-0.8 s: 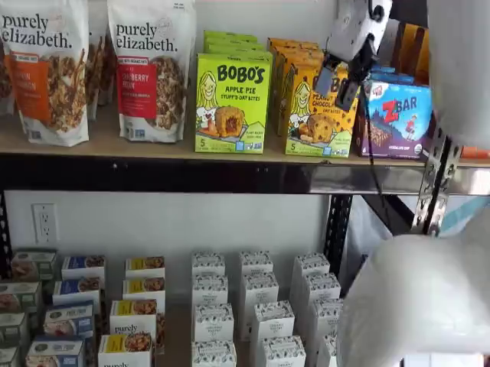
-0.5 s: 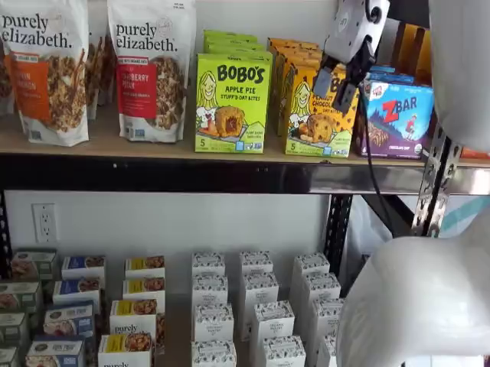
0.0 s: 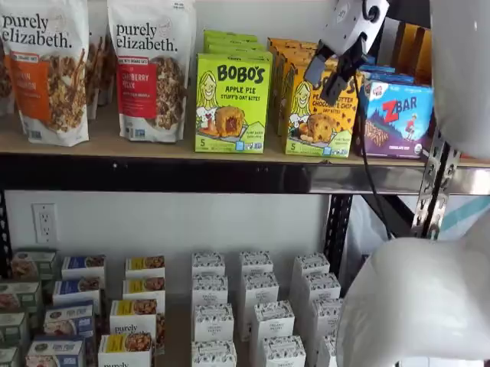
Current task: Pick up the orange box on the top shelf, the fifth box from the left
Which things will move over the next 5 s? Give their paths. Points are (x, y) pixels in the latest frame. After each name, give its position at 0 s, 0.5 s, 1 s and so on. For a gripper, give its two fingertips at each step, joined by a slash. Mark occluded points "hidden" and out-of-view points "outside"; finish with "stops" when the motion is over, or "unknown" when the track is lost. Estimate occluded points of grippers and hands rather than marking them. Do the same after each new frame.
robot gripper: (311, 82)/(328, 102) (315, 67)/(328, 91) (318, 60)/(333, 80) (312, 45)/(324, 67) (303, 37)/(311, 63) (300, 44)/(307, 71) (305, 50)/(313, 79) (312, 59)/(322, 87) (314, 64)/(326, 92) (317, 68)/(329, 96) (316, 69)/(328, 98)

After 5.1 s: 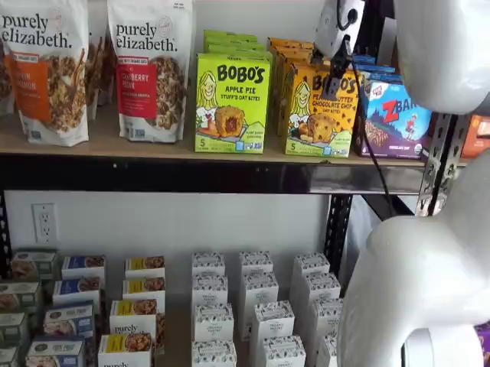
orange Bobo's peanut butter chocolate chip box: (322, 111) (322, 111) (322, 111) (322, 110) (322, 110) (322, 110) (323, 109) (326, 106) (330, 102) (337, 103) (346, 107)
robot gripper: (315, 70)/(328, 98) (313, 72)/(325, 101) (318, 74)/(331, 102) (322, 79)/(331, 103) (322, 84)/(328, 103) (320, 86)/(324, 103) (319, 86)/(323, 102) (324, 81)/(328, 97) (328, 77)/(332, 93) (335, 77)/(339, 93) (345, 81)/(349, 97)

